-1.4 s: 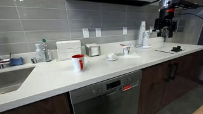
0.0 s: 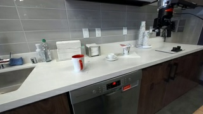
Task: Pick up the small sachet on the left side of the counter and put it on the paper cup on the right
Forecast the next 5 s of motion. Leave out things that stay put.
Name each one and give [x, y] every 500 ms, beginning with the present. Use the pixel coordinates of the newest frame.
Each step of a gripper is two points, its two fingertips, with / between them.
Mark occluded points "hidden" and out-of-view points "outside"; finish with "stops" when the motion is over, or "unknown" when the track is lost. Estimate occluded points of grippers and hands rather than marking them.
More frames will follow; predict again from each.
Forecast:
gripper: [168, 37]/[159, 36] [143, 28]/[136, 28] [116, 29]/[111, 31] [104, 40]/[99, 42] [101, 44]/[96, 46] [101, 43]/[96, 45] [98, 46]/[91, 47] [95, 51]/[88, 53] [92, 55]/[84, 57] [92, 57]/[84, 58] [93, 59]/[84, 60]

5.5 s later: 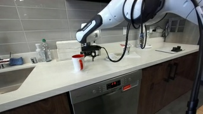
small white sachet: [88, 62] [88, 62] [88, 62] [88, 61] [88, 61] [89, 59] [99, 49] [111, 43] [118, 42] [122, 42] [127, 42]
gripper: [93, 61]/[85, 62] [93, 61]/[86, 62] [92, 61]/[86, 62] [90, 61]/[86, 62] [88, 62]/[87, 62] [89, 58]/[88, 59] [98, 49]/[98, 49] [112, 43]/[112, 43] [123, 41]/[122, 41] [128, 41]/[128, 41] [127, 42]/[127, 42]

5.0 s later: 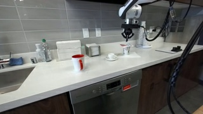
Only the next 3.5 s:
gripper: [127, 42]/[127, 42] [128, 43]/[128, 43] [128, 43]/[126, 43] [130, 41]/[124, 40] [128, 39]/[120, 38] [131, 36]/[122, 35] [136, 29]/[126, 29] [136, 30]/[126, 29]

